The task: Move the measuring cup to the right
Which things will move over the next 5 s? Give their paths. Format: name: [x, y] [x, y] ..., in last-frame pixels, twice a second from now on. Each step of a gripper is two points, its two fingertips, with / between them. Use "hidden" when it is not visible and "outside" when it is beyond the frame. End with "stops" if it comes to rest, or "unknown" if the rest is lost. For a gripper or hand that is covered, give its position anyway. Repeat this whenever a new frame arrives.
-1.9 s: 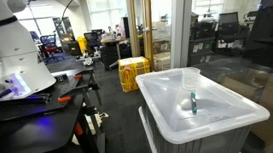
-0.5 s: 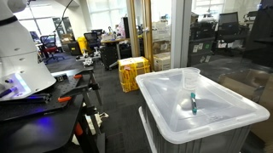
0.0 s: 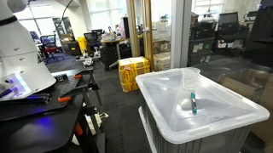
gripper: outside outside outside outside outside outside outside/[177, 6] [187, 10]/[174, 17] [185, 22]/[173, 27] [185, 24]/[173, 28] [186, 39]/[174, 41]

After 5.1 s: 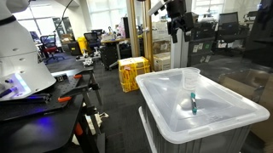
clear plastic measuring cup: [191, 79] [191, 79] [191, 79] [191, 79] [191, 79] [191, 79] [191, 79] [190, 79] [190, 80] [194, 79] [201, 78]
gripper: [187, 42]/[176, 43] [193, 47]/[181, 47] [198, 54]/[186, 52] [202, 61]/[189, 59] [202, 67]/[190, 63] [202, 72]/[190, 68] [201, 77]/[189, 72] [199, 78]/[193, 75] [196, 76]/[196, 76] [198, 75]/[197, 74] [206, 73]/[206, 73]

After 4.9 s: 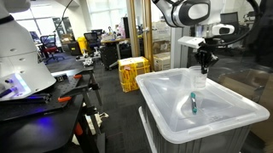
clear plastic measuring cup: [198, 78] [207, 78] [212, 79] [217, 85] [218, 90] [218, 92] [218, 94] stops
gripper: [204, 73]/[203, 73] [213, 73]/[212, 73] [219, 76]/[218, 75] [223, 82]/[222, 82] [224, 89]/[223, 88] [225, 92]/[222, 87] [231, 93]/[223, 81] [233, 88]/[224, 75] [224, 77]/[215, 66] [213, 69]/[205, 60] [209, 65]/[201, 57]

